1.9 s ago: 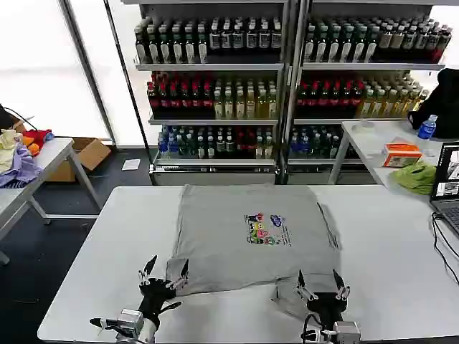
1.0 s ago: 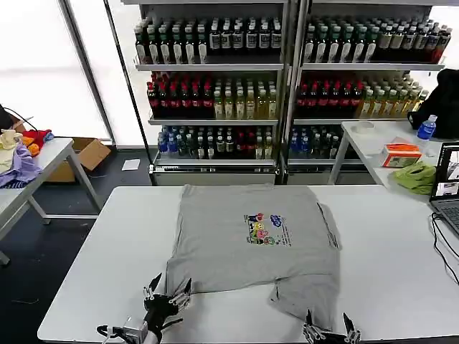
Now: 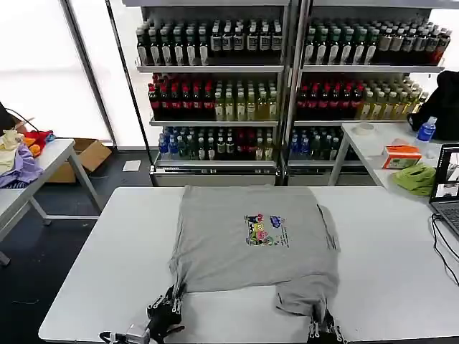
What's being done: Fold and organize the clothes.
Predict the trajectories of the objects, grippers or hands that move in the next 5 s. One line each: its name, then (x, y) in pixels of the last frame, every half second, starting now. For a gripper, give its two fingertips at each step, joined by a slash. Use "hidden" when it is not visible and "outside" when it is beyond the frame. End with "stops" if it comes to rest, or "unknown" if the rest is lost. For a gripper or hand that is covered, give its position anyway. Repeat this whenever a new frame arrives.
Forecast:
gray printed shirt: (256, 241) (255, 239) (255, 229) (253, 216) (252, 216) (252, 216) (252, 216) (252, 216) (252, 216) (252, 218) (252, 222)
robot's left gripper: (183, 287)/(183, 287) (183, 263)/(183, 263) (181, 240)/(181, 240) (180, 224)/(180, 224) (182, 217)/(182, 217) (171, 219)/(192, 218) (170, 220)/(193, 220) (166, 232)/(190, 232) (168, 236)/(184, 237) (177, 242)/(177, 242) (177, 245)/(177, 245)
robot's right gripper: (317, 309)/(317, 309) (317, 272)/(317, 272) (317, 237)/(317, 237) (313, 217)/(313, 217) (309, 204)/(309, 204) (298, 201)/(322, 203) (310, 207)/(335, 210) (318, 227)/(343, 230) (317, 240)/(342, 243) (327, 250)/(327, 250) (326, 254)/(326, 254)

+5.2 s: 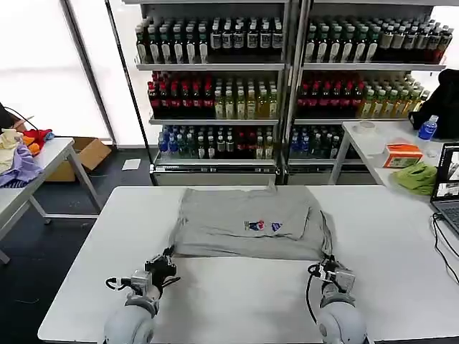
gray printed shirt: (252, 224) (261, 251) (269, 274) (268, 277) (268, 280) stops
robot's left gripper: (175, 246)/(175, 246) (170, 277)/(170, 277) (159, 313)/(188, 319) (160, 284)/(191, 289) (174, 234)/(201, 241) (186, 218)/(208, 223) (179, 222)/(200, 226) (184, 230)/(200, 233) (194, 239)/(194, 239) (198, 237)/(198, 237) (195, 227)/(195, 227)
robot's right gripper: (327, 256)/(327, 256) (349, 284)/(349, 284) (353, 313)/(387, 321) (370, 268)/(407, 279) (339, 212)/(369, 213) (309, 196)/(333, 195) (302, 199)/(323, 198) (297, 208)/(317, 207) (307, 214)/(307, 214) (308, 212)/(308, 212) (315, 196)/(315, 196)

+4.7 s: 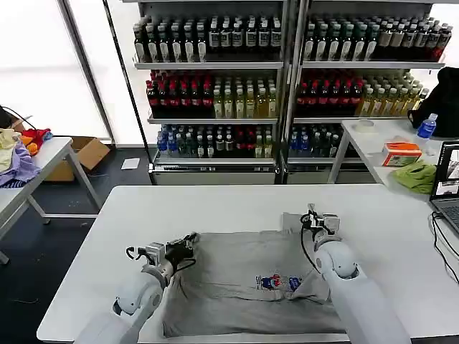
gray printed shirt: (266, 281) (265, 279) (265, 288) (266, 297) (267, 300) (267, 300) (267, 300) (267, 300) (268, 300) (233, 292) (169, 280)
robot's left gripper: (197, 233)/(197, 233) (194, 230)/(194, 230) (184, 250)/(184, 250) (184, 271)/(184, 271) (186, 275)/(188, 276) (174, 263)/(198, 271) (168, 266)/(194, 272) (185, 280)/(186, 280) (190, 287)/(190, 287) (166, 270)/(166, 270) (65, 239)/(65, 239)
robot's right gripper: (311, 203)/(311, 203) (316, 201)/(316, 201) (337, 232)/(337, 232) (349, 262)/(349, 262) (351, 275)/(351, 275) (340, 280)/(369, 282) (356, 260)/(389, 265) (357, 252)/(391, 257) (356, 245)/(391, 251) (350, 242)/(383, 248) (343, 238)/(375, 243)

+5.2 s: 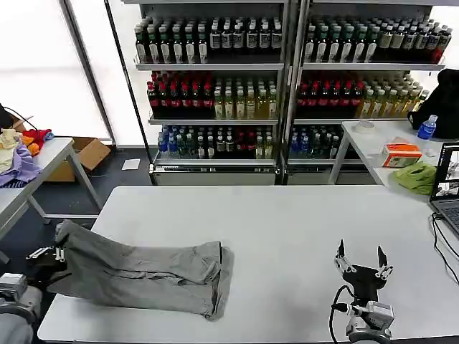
gray printed shirt: (141, 275) (165, 277) (177, 278) (180, 278) (180, 279) (180, 279) (180, 279) (180, 279) (178, 278) (99, 261) (111, 259)
robot's left gripper: (69, 234)/(69, 234) (162, 257)/(162, 257) (203, 252)/(203, 252) (205, 251)/(228, 256) (213, 240)/(236, 243) (153, 238)/(177, 237) (138, 259)/(162, 258) (147, 268)/(147, 268) (147, 265)/(147, 265) (66, 240)/(66, 240) (96, 232)/(96, 232)
robot's right gripper: (344, 238)/(376, 243) (349, 245)/(381, 251) (350, 252)/(382, 258) (350, 254)/(383, 261) (345, 253)/(377, 258) (333, 247)/(363, 251) (331, 246)/(362, 250) (333, 247)/(363, 252) (333, 245)/(363, 250) (330, 243)/(360, 247) (333, 245)/(363, 250)

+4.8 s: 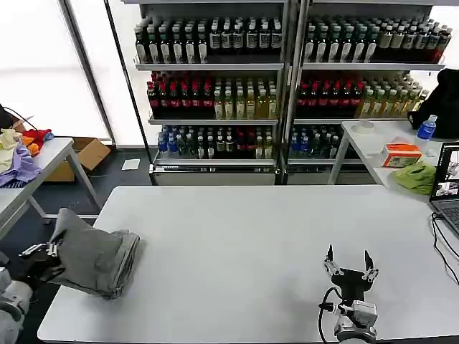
gray printed shirt: (93, 259) (139, 260) (178, 261) (201, 263) (208, 264) (207, 264) (205, 264) (221, 263) (250, 258) (263, 256) (264, 256)
robot's left gripper: (63, 231)/(63, 231) (161, 245)/(161, 245) (217, 244)/(217, 244) (221, 236)/(245, 239) (200, 228)/(224, 227) (147, 226)/(173, 222) (134, 229)/(160, 225) (134, 230)/(160, 225) (136, 232)/(162, 226) (139, 235)/(165, 230) (140, 237)/(166, 232)
robot's right gripper: (333, 243)/(363, 247) (330, 252)/(359, 256) (323, 257)/(353, 261) (315, 256)/(343, 258) (294, 251)/(320, 254) (240, 253)/(263, 255) (238, 260)/(238, 260) (250, 255)/(250, 255) (286, 250)/(290, 250) (288, 242)/(313, 242) (278, 263)/(303, 264)

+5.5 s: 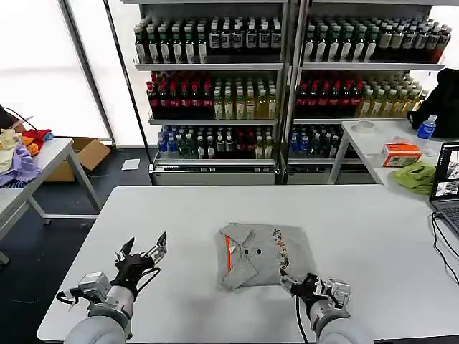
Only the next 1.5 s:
robot's left gripper: (139, 237)/(165, 232) (131, 229)/(159, 225) (129, 224)/(157, 221) (128, 221)/(157, 218)
robot's right gripper: (281, 267)/(305, 270) (313, 243)/(341, 246) (347, 230)/(379, 232) (362, 227)/(396, 230)

